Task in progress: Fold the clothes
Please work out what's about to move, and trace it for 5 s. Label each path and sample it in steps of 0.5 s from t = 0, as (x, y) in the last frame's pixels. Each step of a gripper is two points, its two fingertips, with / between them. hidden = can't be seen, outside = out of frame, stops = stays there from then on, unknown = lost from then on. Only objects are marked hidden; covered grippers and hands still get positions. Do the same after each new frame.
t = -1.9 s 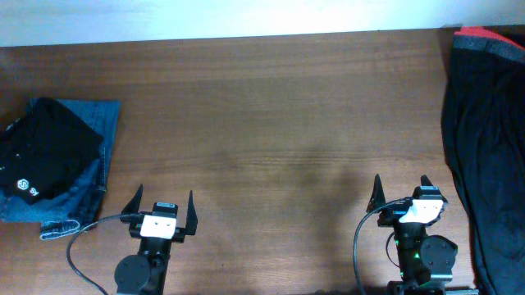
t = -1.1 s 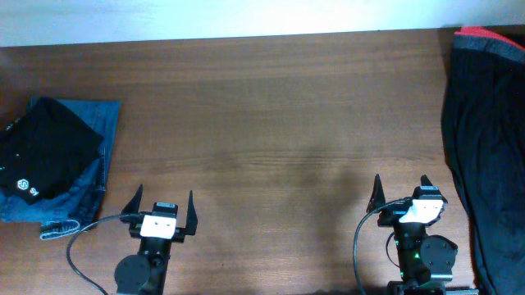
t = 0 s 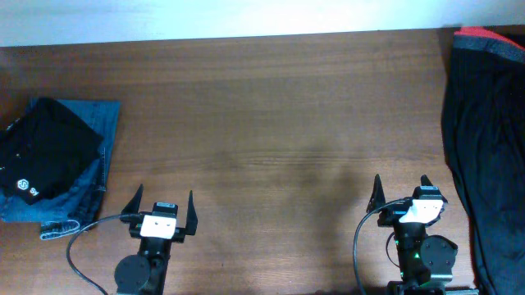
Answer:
black leggings with red waistband: (489, 147) (489, 147) (489, 147) (489, 147) (489, 147) (489, 147) (489, 147) (444, 141) (399, 135) (354, 129) (335, 149)
robot's left gripper: (141, 187)/(188, 192) (141, 187)/(188, 192) (141, 187)/(188, 192) (132, 179)/(183, 184) (138, 143)/(188, 152) (155, 123)/(202, 133) (161, 107)/(206, 116) stops
robot's right gripper: (379, 176)/(423, 177) (379, 176)/(423, 177) (379, 175)/(423, 177) (390, 163)/(437, 165) (389, 125)/(436, 128) (449, 41)/(495, 49) (453, 48)/(492, 55) (447, 62)/(472, 67) (451, 47)/(452, 47) (283, 62)/(292, 55) (298, 70)/(336, 46)

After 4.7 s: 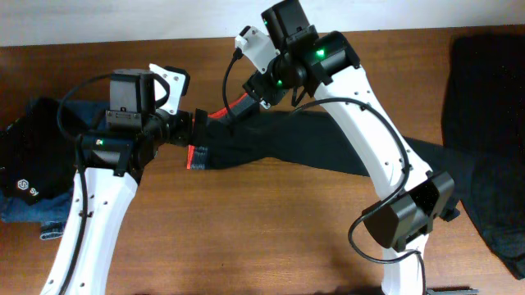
black leggings with red waistband: (335, 149) (335, 149) (335, 149) (300, 147) (266, 144) (259, 143) (259, 143) (265, 137) (273, 129) stops
robot's left gripper: (160, 106)/(205, 115) (172, 113)/(213, 120) (191, 130)/(223, 134) (164, 101)/(166, 101) (146, 107)/(183, 109) (145, 107)/(182, 108) (145, 107)/(182, 108) (145, 107)/(182, 108) (145, 107)/(182, 108) (143, 107)/(184, 109) (154, 112)/(191, 114)
robot's right gripper: (251, 90)/(271, 67) (373, 61)/(424, 47) (392, 64)/(443, 57) (391, 71)/(442, 65) (393, 128)/(429, 141) (358, 180)/(384, 196) (352, 168)/(373, 183) (366, 164)/(366, 164) (404, 102)/(404, 102) (411, 120)/(420, 122) (413, 120)/(422, 122)

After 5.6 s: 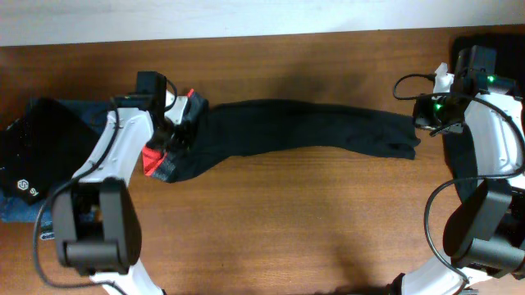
black leggings with red waistband: (272, 133) (263, 149) (261, 152) (261, 152) (261, 152) (261, 152) (261, 152) (261, 151) (261, 150) (264, 151) (270, 152)
robot's left gripper: (184, 144)/(184, 144) (170, 149)/(173, 149) (171, 155)/(174, 155) (171, 146)/(174, 146) (171, 145)/(174, 145) (171, 145)/(174, 145) (171, 145)/(174, 145) (171, 145)/(174, 145) (171, 145)/(174, 145) (166, 81)/(168, 81) (167, 137)/(169, 137)
robot's right gripper: (414, 121)/(421, 122) (400, 123)/(419, 128) (387, 127)/(404, 131) (395, 124)/(395, 124) (398, 134)/(412, 143) (394, 133)/(406, 141) (393, 130)/(406, 139) (394, 131)/(407, 140) (399, 138)/(400, 138) (420, 69)/(420, 69) (441, 97)/(441, 97)

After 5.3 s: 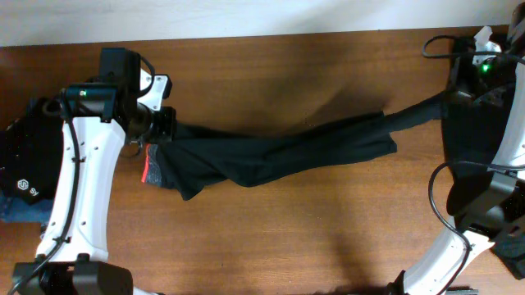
black leggings with red waistband: (273, 153) (258, 129) (258, 129) (258, 129) (260, 129) (265, 129) (269, 128) (268, 130) (265, 136) (262, 143) (260, 154)
robot's left gripper: (167, 131)/(168, 131) (143, 88)/(181, 89) (146, 123)/(184, 123) (150, 148)/(186, 148) (150, 148)/(186, 148) (150, 149)/(186, 149) (150, 155)/(185, 154) (164, 163)/(190, 163) (172, 189)/(172, 189) (132, 198)/(132, 198) (136, 214)/(136, 214)
robot's right gripper: (444, 97)/(444, 97) (417, 51)/(453, 60) (396, 114)/(431, 123) (377, 146)/(405, 155) (380, 155)/(380, 155) (443, 133)/(444, 133) (447, 144)/(448, 144) (448, 144)/(448, 144) (447, 144)/(448, 144) (448, 149)/(448, 149) (445, 164)/(448, 165)

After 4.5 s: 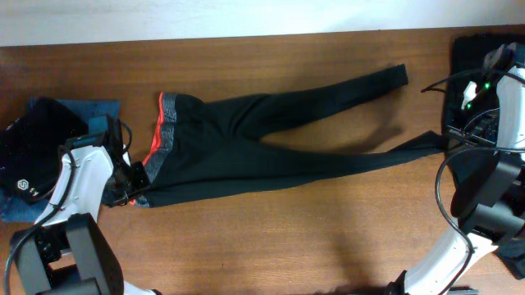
black leggings with red waistband: (262, 143) (260, 154) (259, 161) (259, 161) (259, 161) (259, 161) (260, 161) (260, 161) (263, 160) (269, 153) (269, 154)
robot's left gripper: (132, 198)/(132, 198) (136, 214)/(136, 214) (118, 208)/(150, 193) (132, 130)/(160, 118) (155, 129)/(181, 120) (156, 116)/(180, 108) (149, 113)/(173, 105) stops
robot's right gripper: (448, 149)/(448, 149) (445, 164)/(448, 165) (439, 150)/(458, 157) (407, 103)/(435, 110) (392, 67)/(422, 72) (390, 70)/(420, 77) (392, 67)/(417, 72) (397, 75)/(399, 75) (415, 76)/(415, 76) (424, 50)/(425, 50) (442, 88)/(457, 93)

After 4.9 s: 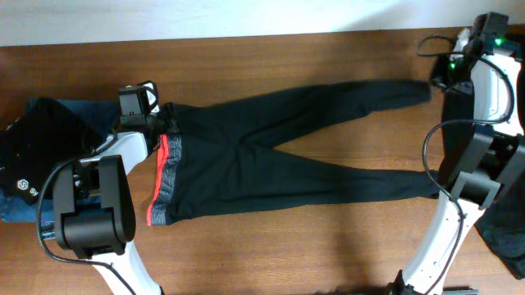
robot's left gripper: (151, 116)/(172, 109) (154, 120)/(176, 112) (149, 120)/(179, 114) (149, 146)/(182, 139) (143, 180)/(179, 172) (152, 207)/(186, 199) (154, 221)/(188, 213) (151, 222)/(184, 210) (167, 227)/(175, 224) (160, 224)/(166, 221) (136, 210)/(164, 197)
robot's right gripper: (436, 83)/(445, 87) (429, 90)/(452, 96) (415, 100)/(437, 106) (431, 131)/(464, 145) (457, 128)/(500, 147) (434, 159)/(473, 180) (424, 169)/(461, 190) stops

